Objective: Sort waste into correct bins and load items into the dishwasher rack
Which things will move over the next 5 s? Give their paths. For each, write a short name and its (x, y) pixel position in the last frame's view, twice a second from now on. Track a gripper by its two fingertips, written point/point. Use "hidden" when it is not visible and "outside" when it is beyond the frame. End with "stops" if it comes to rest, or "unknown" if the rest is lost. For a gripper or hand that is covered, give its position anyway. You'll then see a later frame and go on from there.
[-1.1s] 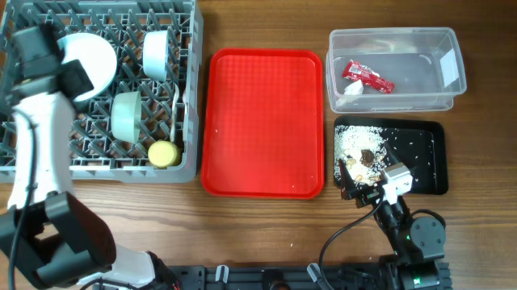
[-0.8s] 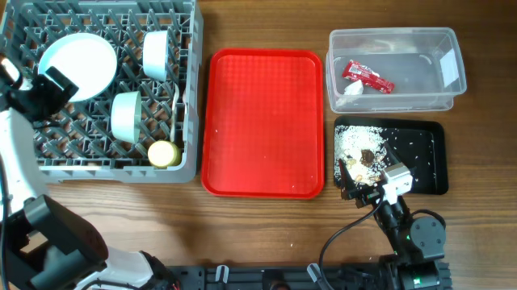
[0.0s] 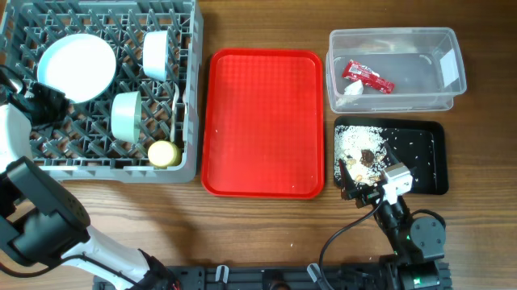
light blue plate: (78, 68) (83, 72) (75, 52) (85, 46) (77, 57) (69, 67) (67, 70) (69, 66) (69, 50) hidden hidden
robot's left gripper: (67, 109)/(70, 102) (59, 105)/(59, 105) (58, 94)/(58, 94) (87, 89)/(87, 89) (101, 94)/(101, 94) (98, 105)/(98, 105) (21, 113)/(21, 113) (16, 77)/(16, 77) (16, 55)/(16, 55) (32, 37)/(32, 37) (61, 59)/(61, 59)

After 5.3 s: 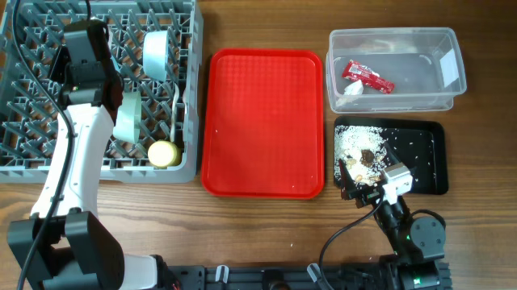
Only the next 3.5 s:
robot's left gripper: (64, 63)/(65, 63) (38, 55)/(87, 66) (48, 106)/(111, 100) (86, 170)/(145, 170) (88, 168)/(147, 169) (115, 158)/(163, 157) (134, 153)/(177, 154) (134, 152)/(177, 154)

